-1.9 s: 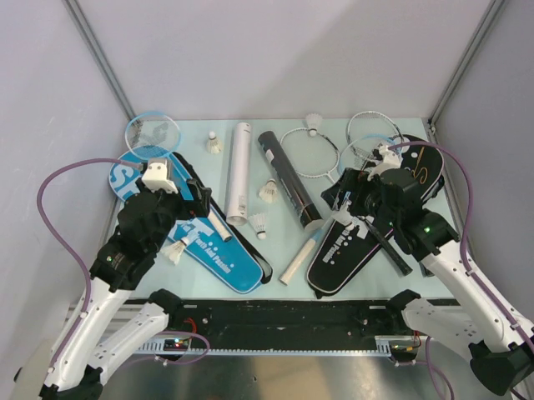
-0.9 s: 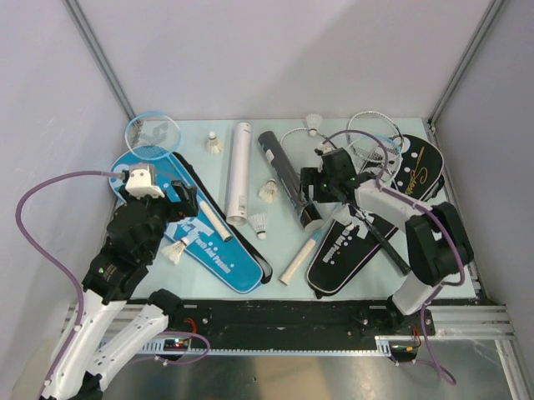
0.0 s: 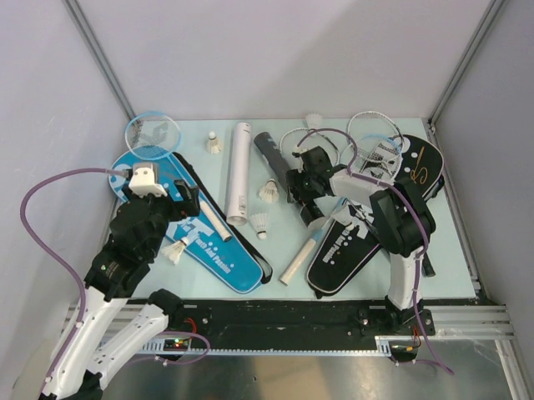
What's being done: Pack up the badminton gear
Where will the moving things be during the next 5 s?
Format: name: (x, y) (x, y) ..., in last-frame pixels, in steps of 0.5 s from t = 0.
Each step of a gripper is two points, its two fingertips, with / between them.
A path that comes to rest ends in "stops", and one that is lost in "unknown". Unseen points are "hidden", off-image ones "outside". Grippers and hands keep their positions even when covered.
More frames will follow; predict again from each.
black shuttlecock tube: (289, 181) (295, 161) (281, 175) (261, 183) (245, 189) (229, 184) (223, 186) (222, 186) (222, 187) (221, 187) (213, 187)
clear round tube lid: (317, 223) (324, 208) (323, 235) (312, 247) (308, 237) (302, 214) (300, 209) (300, 207) (299, 205) (299, 203) (305, 201)
robot's left gripper: (164, 188)/(197, 186) (187, 190)/(215, 188) (227, 178)/(250, 172) (248, 171)/(262, 163) (233, 180)/(242, 168) (213, 178)/(220, 164) (207, 183)/(212, 168) (207, 186)/(210, 170) (207, 186)/(210, 171) (209, 187)/(210, 171) (211, 188)/(212, 171)
robot's right gripper: (291, 200)/(307, 196) (294, 181)/(311, 178) (287, 203)/(303, 197) (271, 215)/(284, 206) (273, 210)/(290, 202) (299, 207)/(310, 206) (296, 208)/(302, 208) (295, 205)/(300, 205) (295, 205)/(299, 205) (300, 201)/(300, 201) (307, 203)/(307, 203)

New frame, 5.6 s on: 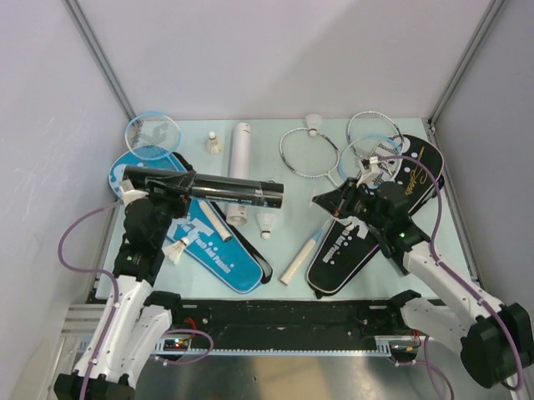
black shuttlecock tube: (204, 187) (214, 197) (219, 200) (199, 183) (184, 178) (170, 174) (160, 172) (168, 171) (185, 173) (191, 175) (194, 178)
clear round tube lid: (312, 198) (300, 204) (295, 205) (295, 205) hidden hidden hidden (295, 205) (295, 205) hidden (295, 205)
cream feather shuttlecock: (269, 191) (269, 191) (269, 191) hidden hidden hidden hidden (290, 165) (292, 191) (279, 199) (267, 196)
robot's left gripper: (192, 189)/(193, 172) (202, 196)/(203, 180) (205, 199)/(207, 183) (187, 185)/(188, 167) (170, 181)/(167, 162) (155, 182)/(151, 162) (151, 180)/(146, 161) (160, 177)/(155, 158) (177, 176)/(173, 157) (183, 174)/(179, 156) (187, 177)/(182, 159)
robot's right gripper: (314, 198)/(314, 198) (303, 199)/(304, 199) (297, 193)/(308, 193) (278, 194)/(290, 190) (269, 186)/(282, 179) (265, 192)/(275, 180) (274, 183)/(274, 183) (292, 162)/(292, 162) (299, 188)/(299, 188) (284, 194)/(284, 194) (264, 189)/(264, 189)

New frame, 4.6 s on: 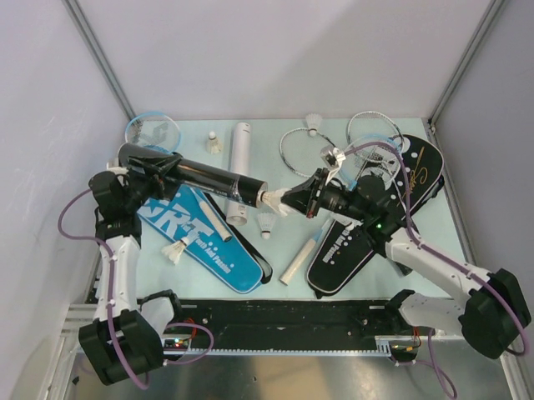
black shuttlecock tube: (192, 176) (194, 179) (190, 176) (191, 176) (195, 178) (195, 178) (196, 179) (197, 180) (190, 173) (172, 159) (159, 150)
cream feather shuttlecock: (275, 200) (264, 194) hidden hidden (257, 189) hidden hidden (256, 191) (258, 192) hidden hidden
robot's left gripper: (184, 174)/(179, 156) (187, 179)/(181, 161) (182, 177)/(176, 159) (183, 177)/(178, 159) (187, 178)/(181, 160) (187, 178)/(181, 160) (185, 179)/(179, 161) (183, 180)/(179, 162) (199, 175)/(196, 158) (188, 168)/(185, 150) (141, 143)/(134, 125)
robot's right gripper: (278, 195)/(278, 195) (259, 189)/(259, 189) (250, 181)/(250, 181) (254, 188)/(263, 183) (263, 195)/(276, 191) (256, 188)/(263, 186) (264, 186)/(274, 184) (316, 171)/(328, 172) (300, 203)/(310, 177) (276, 212)/(286, 186) (233, 245)/(239, 219)

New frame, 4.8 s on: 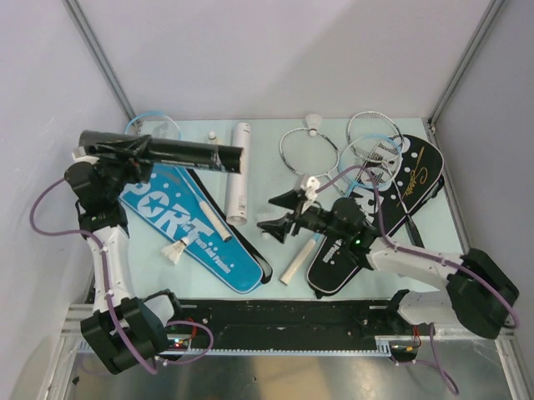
black shuttlecock tube: (162, 151) (157, 148) (152, 146) (147, 143) (145, 143) (144, 143) (148, 149) (152, 155) (159, 163) (164, 171) (158, 168)
cream feather shuttlecock: (174, 251) (174, 251) (174, 251) (174, 251) (174, 251) (175, 251) (208, 243) (236, 239) (251, 241) (264, 243) (264, 243)
robot's left gripper: (155, 154)/(150, 136) (140, 143)/(132, 125) (141, 147)/(134, 128) (141, 148)/(134, 130) (140, 148)/(132, 130) (138, 148)/(130, 130) (137, 148)/(129, 129) (146, 162)/(138, 144) (154, 172)/(147, 154) (158, 176)/(152, 158) (149, 172)/(142, 154)
robot's right gripper: (257, 222)/(268, 201) (214, 247)/(212, 221) (188, 252)/(181, 229) (182, 261)/(171, 241) (179, 256)/(168, 240) (178, 254)/(172, 245) (189, 247)/(185, 237) (250, 234)/(248, 223) (289, 235)/(285, 219) (282, 231)/(285, 214) (260, 231)/(274, 222)

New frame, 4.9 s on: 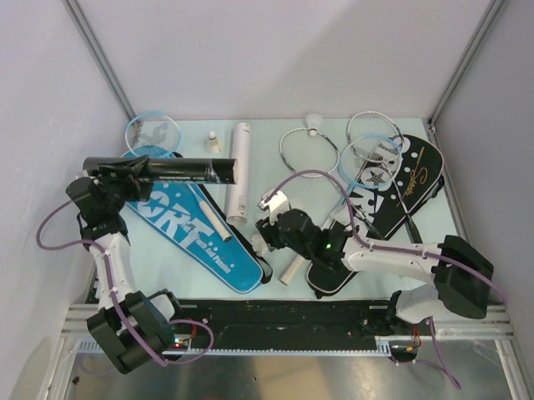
black shuttlecock tube: (160, 169) (149, 163) (150, 166) (152, 170) (159, 176) (177, 181) (184, 182) (186, 182) stops
cream feather shuttlecock: (224, 171) hidden hidden hidden (224, 179) (236, 190) (242, 194) (244, 194) (247, 195) hidden hidden
cream feather shuttlecock: (264, 243) hidden hidden hidden (274, 217) (279, 203) (276, 201) (271, 204) (266, 207) (262, 206) (258, 203)
robot's left gripper: (153, 175)/(147, 157) (142, 169)/(135, 151) (143, 172)/(136, 154) (146, 176)/(138, 158) (152, 181)/(145, 163) (168, 184)/(162, 166) (178, 183)/(173, 165) (178, 181)/(171, 163) (180, 181)/(174, 163) stops
robot's right gripper: (262, 231)/(275, 220) (251, 237)/(267, 230) (254, 243)/(268, 237) (271, 239)/(271, 239) (279, 220)/(279, 220) (293, 192)/(293, 192) (269, 192)/(269, 192) (278, 200)/(278, 200) (275, 201)/(275, 201) (258, 195)/(258, 195) (249, 189)/(249, 189)

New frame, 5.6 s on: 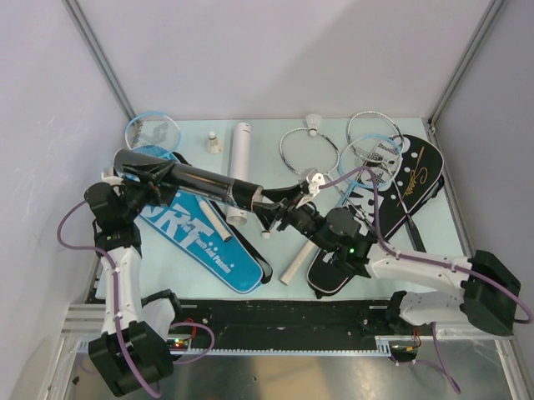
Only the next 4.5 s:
black shuttlecock tube: (188, 180) (190, 182) (189, 180) (191, 174) (225, 189) (247, 207) (259, 221) (256, 223) (266, 211) (286, 195)
cream feather shuttlecock: (253, 198) (254, 200) (253, 198) (252, 193) (265, 235) (267, 266) (266, 279) (253, 277) (257, 257) (275, 216)
robot's left gripper: (180, 179)/(174, 161) (183, 179)/(177, 162) (181, 178)/(175, 161) (183, 172)/(178, 154) (224, 179)/(223, 162) (251, 197)/(253, 182) (262, 209)/(265, 192) (264, 211)/(267, 193) (263, 208)/(267, 185) (225, 170)/(231, 152)
robot's right gripper: (250, 201)/(263, 190) (267, 195)/(283, 186) (255, 198)/(266, 190) (292, 199)/(309, 171) (304, 216)/(313, 186) (271, 233)/(273, 205) (255, 231)/(256, 206) (247, 229)/(248, 209) (256, 215)/(261, 192) (276, 196)/(288, 172)

